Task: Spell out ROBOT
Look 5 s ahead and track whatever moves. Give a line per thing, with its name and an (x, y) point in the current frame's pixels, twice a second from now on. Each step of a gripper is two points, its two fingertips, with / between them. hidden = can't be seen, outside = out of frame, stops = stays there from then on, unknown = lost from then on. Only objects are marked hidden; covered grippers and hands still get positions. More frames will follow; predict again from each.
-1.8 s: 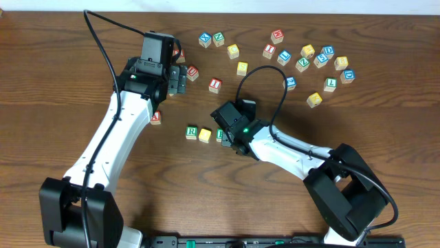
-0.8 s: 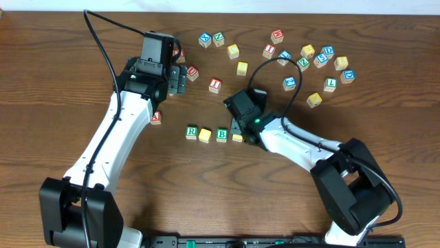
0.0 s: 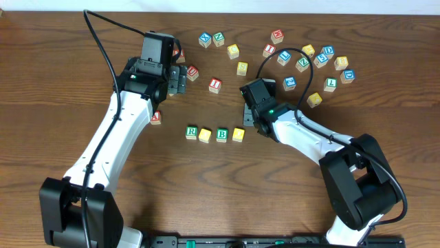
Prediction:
robot's left gripper: (140, 68)/(175, 74) (140, 68)/(175, 74) (140, 68)/(175, 74) (140, 68)/(175, 74) (140, 68)/(175, 74) (140, 68)/(175, 75) (124, 72)/(149, 71) (115, 89)/(140, 86) (133, 105)/(152, 105) (131, 82)/(152, 84) (136, 89)/(156, 92)
robot's right gripper: (251, 111)/(266, 112) (249, 90)/(266, 89) (249, 82)/(269, 80) (307, 62)/(329, 63) (320, 63)/(343, 64) (318, 63)/(342, 64) (312, 63)/(347, 65) stops

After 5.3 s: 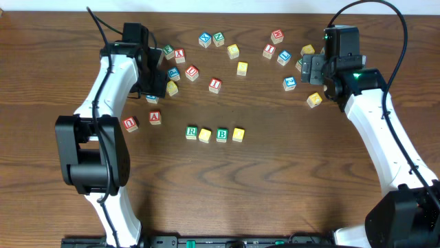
robot's left gripper: (142, 88)/(162, 91) (143, 87)/(162, 91) (144, 87)/(163, 91) (146, 91)/(163, 94) (143, 89)/(161, 93) (141, 89)/(158, 92) (141, 89)/(158, 92) (141, 90)/(158, 93) (142, 90)/(158, 93) (145, 98)/(161, 101) (145, 94)/(161, 97)

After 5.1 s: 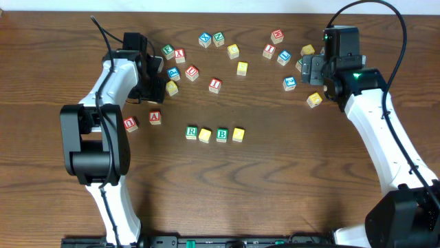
robot's left gripper: (145, 94)/(161, 98) (146, 95)/(162, 98) (147, 95)/(160, 97) (149, 95)/(158, 97) (149, 95)/(158, 97) (148, 91)/(156, 93) (147, 85)/(155, 87) (157, 61)/(166, 62) (217, 81)/(226, 85) (239, 104)/(247, 109) (249, 108)/(257, 113)
robot's right gripper: (311, 64)/(348, 65) (311, 64)/(348, 65) (311, 64)/(348, 65) (311, 64)/(348, 65) (311, 64)/(348, 65) (311, 64)/(348, 65) (311, 64)/(348, 65) (311, 64)/(348, 64) (311, 64)/(348, 65) (313, 63)/(350, 64) (326, 61)/(364, 64)

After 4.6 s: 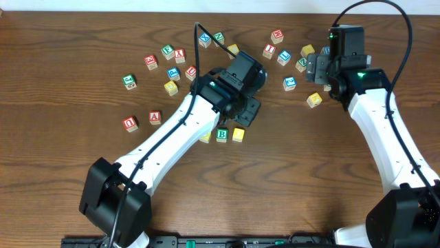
robot's left gripper: (243, 106)/(250, 111) (249, 108)/(257, 113) (250, 106)/(258, 110) (249, 116)/(256, 120) (251, 118)/(258, 122) (261, 126)/(268, 131) (260, 129)/(267, 133) (260, 128)/(268, 132) (255, 130)/(262, 133) (251, 129)/(259, 132) (248, 132)/(256, 135)
robot's right gripper: (317, 63)/(354, 64) (328, 61)/(365, 64) stops

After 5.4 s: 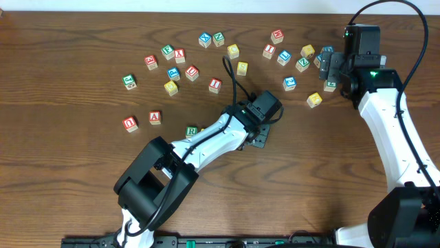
robot's left gripper: (248, 132)/(256, 135) (247, 133)/(255, 135) (247, 133)/(255, 135) (246, 134)/(254, 137) (242, 132)/(260, 138) (242, 126)/(267, 135) (239, 117)/(265, 126) (196, 74)/(225, 80) (134, 67)/(168, 70) (130, 69)/(167, 72) (129, 69)/(165, 72)
robot's right gripper: (331, 61)/(368, 64) (331, 61)/(368, 64) (331, 61)/(368, 64) (331, 61)/(368, 64) (331, 61)/(368, 64) (331, 61)/(368, 64) (330, 62)/(368, 65) (329, 63)/(367, 66) (309, 66)/(340, 66) (276, 86)/(287, 84) (257, 96)/(257, 96)

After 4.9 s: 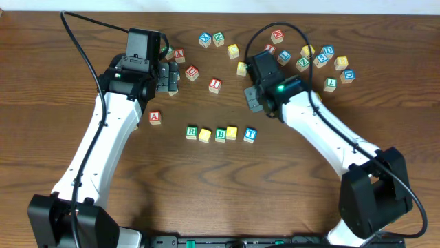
robot's left gripper: (130, 69)/(166, 72) (128, 69)/(164, 72) (127, 69)/(163, 73) (75, 76)/(112, 69) (78, 78)/(115, 69) (79, 79)/(116, 70) stops
robot's right gripper: (262, 93)/(262, 93) (235, 110)/(235, 110) (237, 111)/(237, 111) (238, 111)/(238, 111) (226, 124)/(226, 124) (220, 134)/(220, 134) (222, 135)/(222, 135) (224, 139)/(224, 139) (218, 145)/(218, 145) (220, 147)/(220, 147) (221, 147)/(221, 147)

